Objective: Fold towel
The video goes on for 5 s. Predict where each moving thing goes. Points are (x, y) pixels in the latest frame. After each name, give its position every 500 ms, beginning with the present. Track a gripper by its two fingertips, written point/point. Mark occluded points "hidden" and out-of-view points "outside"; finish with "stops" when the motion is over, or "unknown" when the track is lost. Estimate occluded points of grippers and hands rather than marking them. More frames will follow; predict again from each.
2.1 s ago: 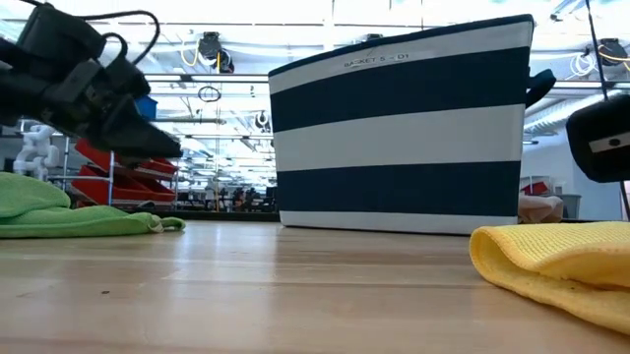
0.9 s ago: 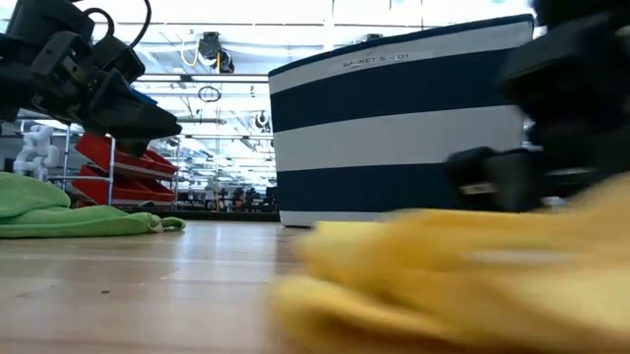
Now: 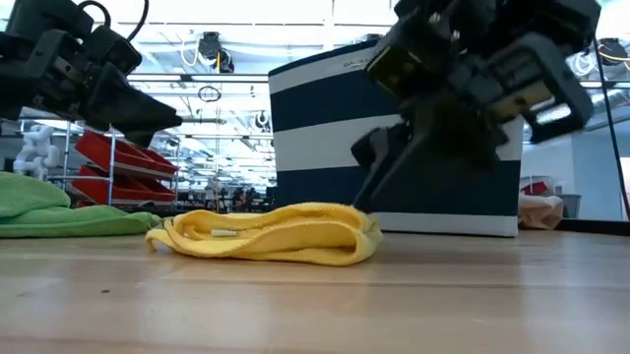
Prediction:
yellow towel: (270, 234) (236, 221) (235, 221) (234, 221) (234, 221) (234, 221) (233, 217) (228, 217) stops
robot's left gripper: (181, 109)/(174, 102) (189, 87)/(182, 80) (195, 101)/(190, 96) (213, 108)/(209, 104) (259, 162)/(255, 161) (247, 212)/(244, 212) (232, 216)/(232, 219) (242, 187)/(244, 191) (221, 164)/(221, 167) (191, 172)/(191, 173) (172, 197)/(172, 200)
robot's right gripper: (373, 211)/(358, 215) (283, 220)/(286, 213) (275, 148)/(278, 144) (320, 17)/(320, 20) outside outside outside outside outside outside outside

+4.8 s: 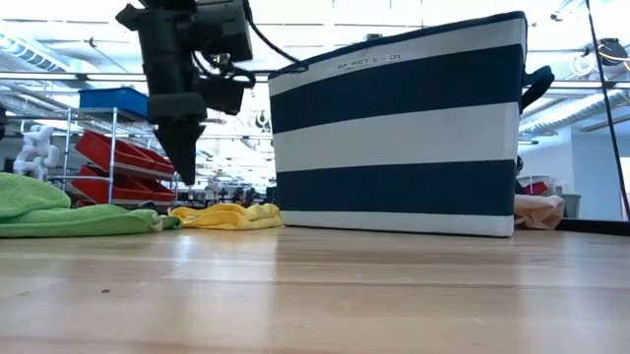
robot's left gripper: (187, 180)/(187, 181) (177, 195)/(178, 200) (166, 215)/(168, 222) (169, 221)/(169, 221) (147, 182)/(147, 182) (154, 196)/(154, 196) (132, 212)/(132, 212) (140, 229)/(139, 229) (148, 217)/(141, 218) (142, 219)/(128, 218) (140, 219)/(115, 216)
robot's right gripper: outside outside outside outside outside outside outside/(441, 2) (455, 5)/(439, 11) stops

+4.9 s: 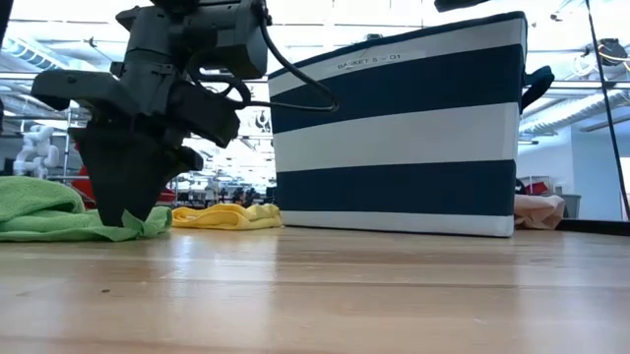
green towel: (49, 214) (53, 214) (57, 214) (167, 172) (290, 144) (334, 134) (325, 136) (317, 136) (316, 126) (315, 112) (317, 84)
robot's left gripper: (134, 219)/(111, 214) (154, 220)/(131, 222) (149, 221)/(148, 221) (256, 39)/(256, 39) outside outside outside outside outside outside outside
robot's right gripper: (454, 4)/(438, 11) (454, 4)/(438, 10) (453, 3)/(437, 9) outside/(450, 1) outside outside outside outside outside outside outside

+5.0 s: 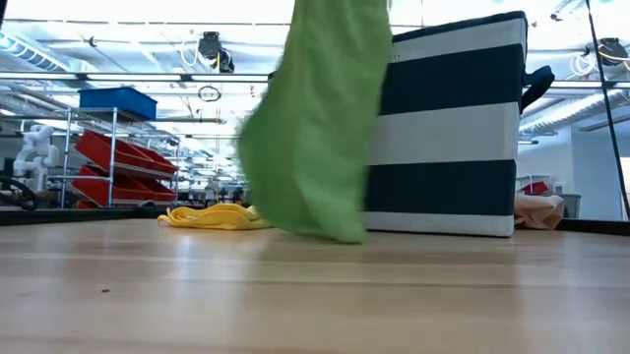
green towel: (317, 84) (306, 79) (301, 77) (279, 77) (302, 77) (335, 78) (423, 49) (582, 16) (517, 136) (481, 199) (468, 238)
robot's left gripper: outside outside outside outside outside outside outside outside (413, 63)/(413, 63) (334, 142)/(335, 143) (323, 153)/(324, 161)
robot's right gripper: outside outside outside outside outside outside outside outside outside (456, 40)/(444, 43) (499, 43)/(466, 54)

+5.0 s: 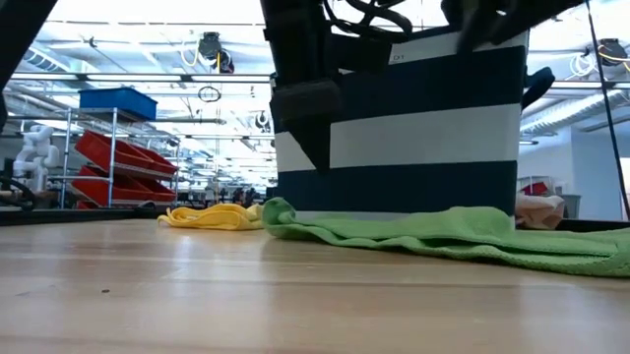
green towel: (468, 238) (468, 238) (468, 238) (468, 238) (468, 238) (468, 238) (468, 238) (468, 238) (468, 238) (472, 236) (485, 229)
navy and white striped basket: (401, 132) (418, 127) (435, 123) (445, 120) stops
robot's left gripper: (323, 153)/(324, 161) (449, 107)/(448, 101) (472, 128)/(474, 130) (466, 128)/(467, 131) (469, 124)/(468, 125) (510, 98)/(511, 91) (566, 197)/(578, 203) outside outside outside outside
robot's right gripper: (499, 43)/(466, 54) outside/(596, 13) outside/(595, 26) outside outside outside outside outside outside outside outside

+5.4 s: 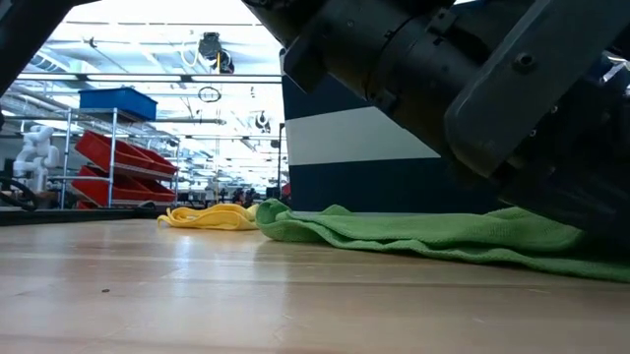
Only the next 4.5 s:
robot's left gripper: outside outside outside (586, 205)/(611, 208) (616, 209)/outside (599, 241)/outside (625, 235)/outside (610, 244)/outside (602, 244)/(628, 245) (599, 245)/(626, 246)
robot's right gripper: outside outside outside outside outside outside outside outside outside outside/(626, 272)

